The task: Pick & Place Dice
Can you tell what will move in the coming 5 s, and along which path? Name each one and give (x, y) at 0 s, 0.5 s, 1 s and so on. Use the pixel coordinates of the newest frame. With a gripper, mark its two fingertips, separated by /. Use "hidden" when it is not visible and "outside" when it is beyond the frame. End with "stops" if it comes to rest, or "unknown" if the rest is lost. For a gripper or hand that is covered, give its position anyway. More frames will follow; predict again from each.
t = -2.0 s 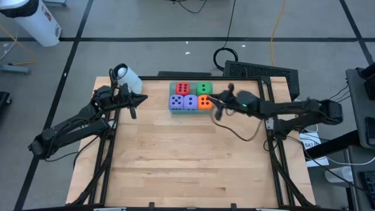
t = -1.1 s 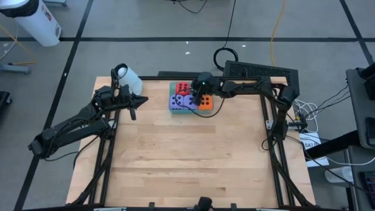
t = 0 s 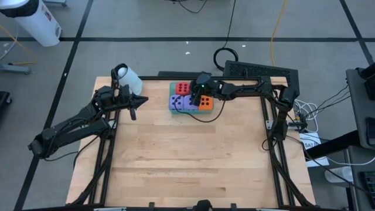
robot's left gripper: (148, 98)/(148, 99) (148, 98)/(148, 99) (151, 104)/(151, 104) (168, 98)/(168, 99) (186, 93)/(186, 93) (193, 91)/(193, 91) (190, 92)/(190, 92) (165, 98)/(165, 98) (160, 100)/(160, 100) stops
robot's right gripper: (189, 90)/(192, 83) (190, 89)/(191, 86) (189, 94)/(192, 84) (188, 94)/(190, 85) (189, 98)/(189, 89) (189, 99)/(190, 90) (189, 97)/(191, 88) (200, 96)/(200, 88) (197, 117)/(197, 117) (190, 122)/(190, 122) (191, 111)/(191, 111)

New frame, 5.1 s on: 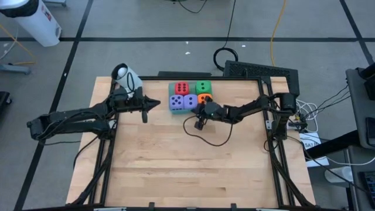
robot's left gripper: (160, 102)/(161, 103) (160, 102)/(161, 103) (160, 103)/(161, 103) (160, 103)/(161, 103) (160, 103)/(161, 104) (160, 103)/(160, 103) (160, 102)/(160, 103) (160, 100)/(161, 101) (163, 98)/(163, 98) (181, 88)/(182, 89) (192, 84)/(192, 84)
robot's right gripper: (191, 110)/(191, 110) (192, 119)/(192, 118) (193, 121)/(195, 115) (195, 121)/(197, 115) (194, 122)/(197, 117) (193, 121)/(195, 117) (192, 122)/(192, 121) (191, 95)/(192, 93) (188, 82)/(189, 79) (187, 86)/(189, 78) (188, 90)/(189, 82)

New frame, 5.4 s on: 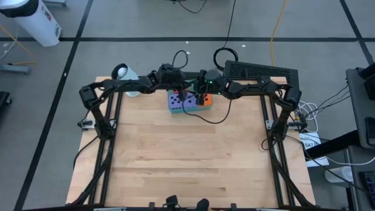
robot's left gripper: (191, 84)/(191, 85) (172, 91)/(172, 91) (159, 100)/(159, 100) (163, 102)/(163, 102) (169, 107)/(169, 107) (168, 110)/(168, 110) (161, 112)/(161, 112) (152, 113)/(152, 113) (144, 112)/(144, 112) (143, 118)/(143, 118) (146, 122)/(146, 122)
robot's right gripper: (188, 90)/(190, 83) (197, 85)/(198, 81) (215, 87)/(215, 87) (217, 96)/(217, 96) (210, 105)/(210, 105) (209, 110)/(209, 110) (212, 110)/(212, 110) (225, 109)/(225, 109) (235, 107)/(235, 107) stops

